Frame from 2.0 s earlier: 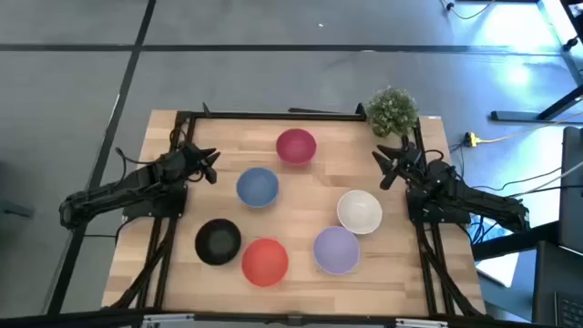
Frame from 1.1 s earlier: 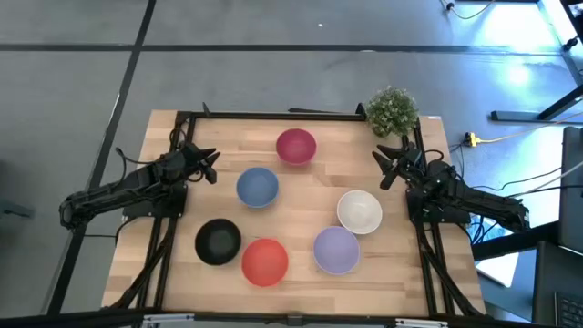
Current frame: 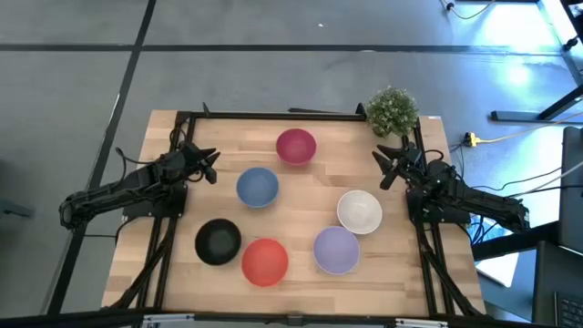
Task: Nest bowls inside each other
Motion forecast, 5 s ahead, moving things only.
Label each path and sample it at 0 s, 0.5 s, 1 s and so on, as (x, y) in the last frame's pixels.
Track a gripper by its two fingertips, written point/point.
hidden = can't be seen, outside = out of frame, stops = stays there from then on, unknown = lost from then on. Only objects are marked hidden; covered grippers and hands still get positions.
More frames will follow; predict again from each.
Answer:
robot's right gripper: (372, 152)/(377, 146) (372, 153)/(377, 146) (374, 151)/(378, 145) (376, 147)/(380, 142) (374, 150)/(377, 145) (372, 156)/(374, 149) (381, 156)/(385, 148) (372, 170)/(374, 162) (373, 185)/(375, 178) (374, 191)/(376, 184) (371, 195)/(373, 188)

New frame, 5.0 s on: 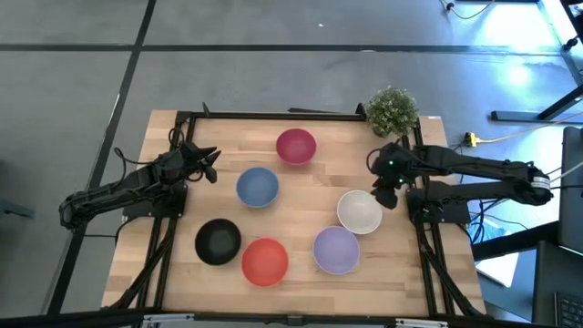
white bowl: (360, 212) (360, 212) (360, 212) (362, 212) (352, 197) (338, 180) (324, 162) (316, 151) (310, 135) (304, 140) (301, 142)
robot's right gripper: (371, 195)/(373, 188) (367, 198)/(369, 191) (365, 199)/(367, 192) (366, 196)/(366, 195) (360, 192)/(360, 191) (345, 169)/(345, 169) (327, 143)/(327, 143) (316, 135)/(316, 135) (309, 118)/(309, 118) (303, 125)/(303, 125) (297, 126)/(297, 126)

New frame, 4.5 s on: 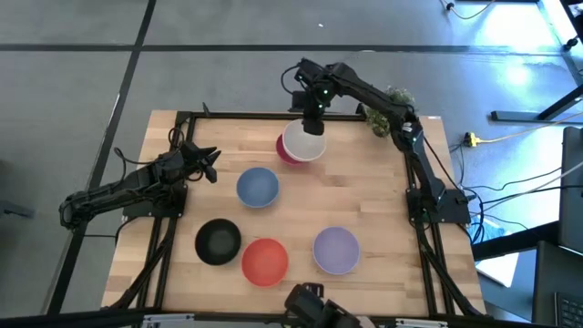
robot's right gripper: (303, 125)/(303, 125) (297, 126)/(297, 126) (295, 127)/(295, 127) (295, 130)/(295, 130) (294, 133)/(294, 130) (290, 127)/(290, 123) (300, 136)/(299, 132) (315, 137)/(315, 136) (329, 130)/(329, 129) (337, 150)/(337, 149) (333, 180)/(333, 179)

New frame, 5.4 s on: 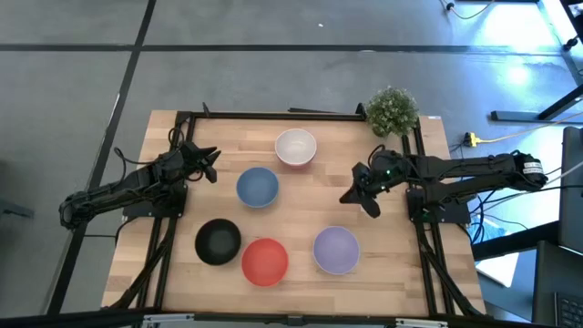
lavender bowl: (336, 251) (336, 251) (336, 251) (336, 251) (336, 251) (337, 250) (345, 251) (344, 245) (332, 219) (323, 188) (312, 162)
robot's right gripper: (340, 202)/(340, 201) (343, 208)/(343, 203) (348, 215)/(348, 207) (347, 232)/(346, 223) (348, 237)/(347, 228) (347, 235)/(346, 229) (346, 233)/(346, 232) (343, 228)/(343, 228) (331, 200)/(331, 199) (326, 171)/(326, 170) (310, 143)/(310, 143)

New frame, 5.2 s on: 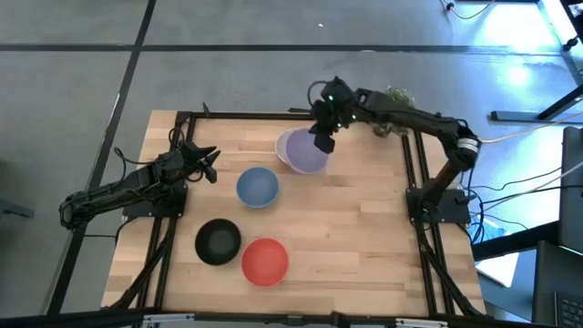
lavender bowl: (308, 151) (303, 143) (300, 142) (298, 143) (296, 145) (297, 147) stops
robot's right gripper: (310, 133)/(310, 133) (306, 126)/(306, 125) (303, 125)/(303, 125) (302, 128)/(302, 127) (298, 132)/(298, 132) (305, 136)/(305, 136) (302, 137)/(303, 134) (294, 131)/(296, 123) (293, 119)/(294, 110) (309, 114)/(310, 105) (325, 116)/(326, 106)

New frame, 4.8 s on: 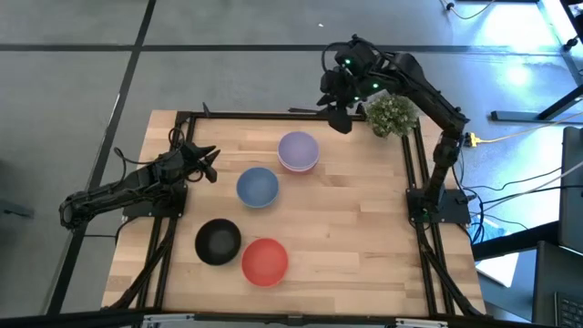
robot's left gripper: (217, 147)/(220, 150) (217, 147)/(220, 150) (220, 145)/(223, 149) (223, 147)/(226, 151) (231, 157)/(233, 160) (238, 146)/(241, 152) (246, 156)/(249, 162) (249, 166)/(252, 171) (248, 168)/(251, 174) stops
robot's right gripper: (317, 116)/(317, 106) (338, 123)/(341, 114) (350, 152)/(351, 144) (354, 166)/(355, 159) stops

